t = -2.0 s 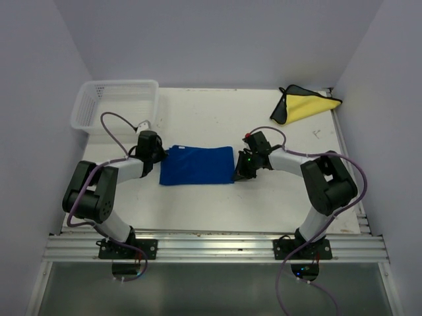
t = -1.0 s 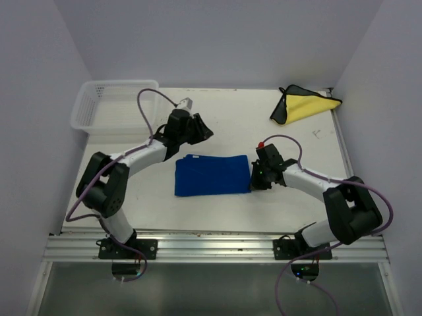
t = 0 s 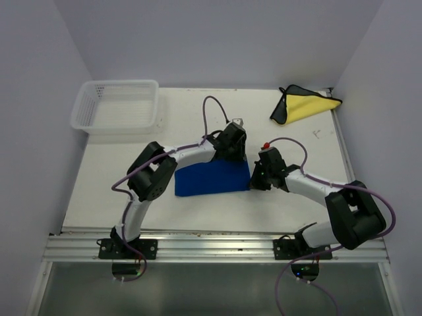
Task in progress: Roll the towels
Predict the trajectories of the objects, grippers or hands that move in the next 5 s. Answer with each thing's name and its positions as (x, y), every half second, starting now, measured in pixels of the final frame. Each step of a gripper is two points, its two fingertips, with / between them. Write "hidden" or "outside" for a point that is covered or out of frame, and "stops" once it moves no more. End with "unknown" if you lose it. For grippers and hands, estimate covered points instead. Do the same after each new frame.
robot's left gripper: (238, 159)/(245, 159) (238, 154)/(246, 154) (241, 159)/(249, 160) (243, 159)/(243, 159) (235, 160)/(235, 160) (239, 156)/(239, 156) (240, 154)/(240, 154) (237, 157)/(237, 157) stops
robot's right gripper: (248, 186)/(248, 186) (247, 186)/(247, 186) (247, 186)/(247, 186) (246, 185)/(246, 185) (245, 184)/(245, 184) (246, 183)/(246, 183) (248, 182)/(248, 182) (246, 185)/(246, 185) (239, 190)/(248, 184) (246, 183)/(259, 184) (239, 181)/(246, 183)

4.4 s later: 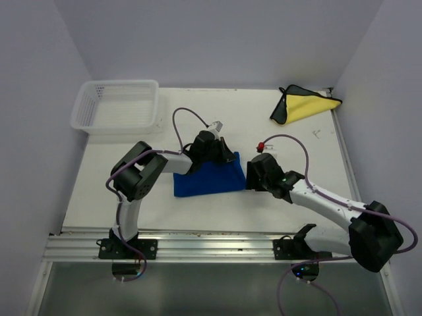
robot's left gripper: (235, 157)/(235, 157) (236, 156)/(236, 156) (239, 154)/(239, 154) (240, 155)/(240, 155) (232, 155)/(235, 155) (228, 144)/(231, 144) (236, 150)/(239, 149) (236, 155)/(238, 154) (238, 159)/(241, 158) (239, 158)/(242, 157) (241, 159)/(243, 158)
robot's right gripper: (246, 183)/(259, 183) (239, 180)/(247, 182) (247, 181)/(247, 181) (246, 184)/(246, 184) (245, 183)/(245, 183) (243, 185)/(244, 185) (243, 185)/(243, 184) (244, 186)/(245, 186) (242, 185)/(242, 185) stops

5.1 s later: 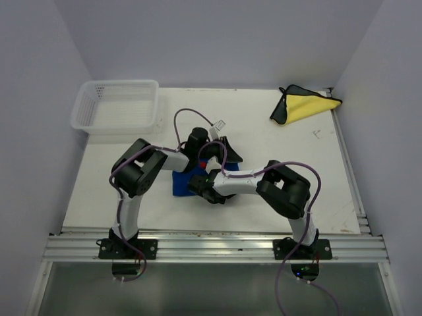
blue towel: (206, 174) (206, 174) (206, 174) (206, 174) (206, 174) (206, 174) (205, 174) (204, 174) (203, 174) (200, 176) (200, 181)
robot's left gripper: (240, 161)/(242, 161) (237, 166)/(239, 165) (236, 165)/(238, 165) (235, 165)/(237, 165) (235, 165)/(237, 165) (235, 165)/(237, 165) (235, 165)/(237, 165) (234, 165)/(236, 165) (233, 165)/(235, 165) (228, 163)/(231, 163) (221, 159)/(224, 159)
robot's right gripper: (240, 184)/(241, 184) (240, 185)/(241, 185) (236, 189)/(247, 186) (249, 189)/(253, 191) (242, 179)/(247, 184) (243, 182)/(247, 186) (239, 181)/(244, 185) (235, 181)/(239, 185) (230, 182)/(233, 184) stops

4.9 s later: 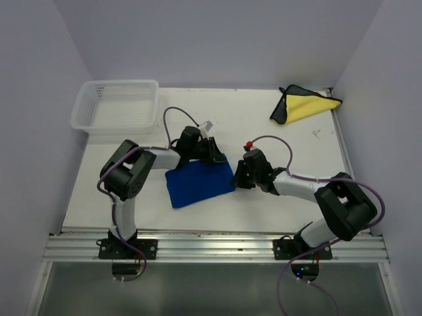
blue towel: (199, 180) (201, 183) (202, 186) (201, 187) (197, 188) (194, 189) (194, 189) (194, 190) (196, 191) (196, 195) (196, 196)
robot's left gripper: (223, 160)/(225, 160) (217, 157)/(220, 156) (218, 150)/(221, 149) (218, 152)/(221, 151) (217, 151)/(221, 150) (216, 163)/(219, 162) (218, 167)/(221, 167) (219, 175)/(221, 175) (218, 177)/(220, 178) (217, 181)/(219, 181) (216, 181)/(219, 181)
robot's right gripper: (231, 184)/(233, 184) (233, 188)/(234, 188) (240, 187)/(241, 187) (231, 192)/(232, 191) (226, 194)/(227, 193) (221, 195)/(221, 194) (220, 196)/(221, 195) (220, 196)/(221, 195) (222, 197)/(223, 196) (222, 207)/(229, 200) (223, 192)/(235, 188)

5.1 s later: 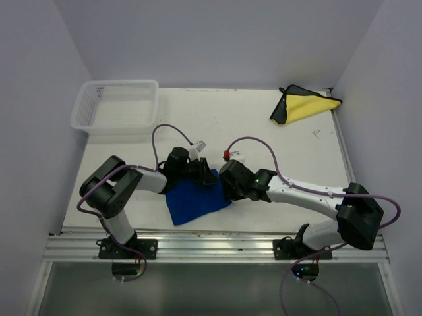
blue towel: (196, 196) (196, 196) (195, 196) (194, 196) (192, 196) (188, 196) (188, 198) stops
robot's left gripper: (216, 181)/(218, 181) (216, 181)/(218, 181) (216, 181)/(218, 181) (216, 181)/(218, 181) (214, 182)/(216, 182) (209, 178)/(212, 178) (208, 175)/(210, 175) (201, 182)/(204, 182) (201, 184)/(204, 183) (198, 183)/(200, 183) (198, 183)/(200, 183)
robot's right gripper: (224, 195)/(236, 193) (218, 194)/(228, 196) (219, 197)/(228, 198) (221, 201)/(223, 200) (220, 202)/(222, 201) (214, 204)/(216, 202) (211, 205)/(212, 204) (211, 206)/(212, 205) (212, 207)/(214, 205) (210, 210)/(222, 200) (220, 217)/(234, 209)

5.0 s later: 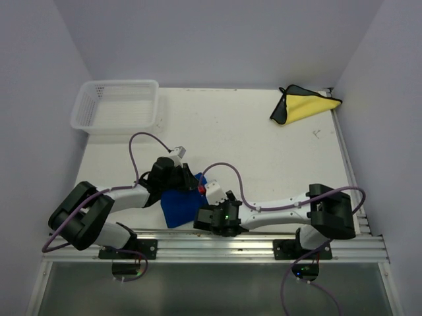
robot's left gripper: (198, 183)/(200, 183) (198, 183)/(200, 183) (198, 183)/(200, 183) (198, 183)/(200, 183) (198, 183)/(200, 182) (198, 175)/(203, 174) (198, 175)/(203, 175) (199, 175)/(204, 175) (199, 186)/(204, 185) stops
robot's right gripper: (219, 217)/(234, 208) (219, 196)/(232, 196) (206, 202)/(216, 204) (207, 206)/(214, 208) (209, 206)/(213, 205) (214, 203)/(218, 202) (208, 208)/(211, 205) (206, 207)/(209, 205) (207, 208)/(209, 206) (211, 210)/(217, 204) (212, 214)/(224, 206)

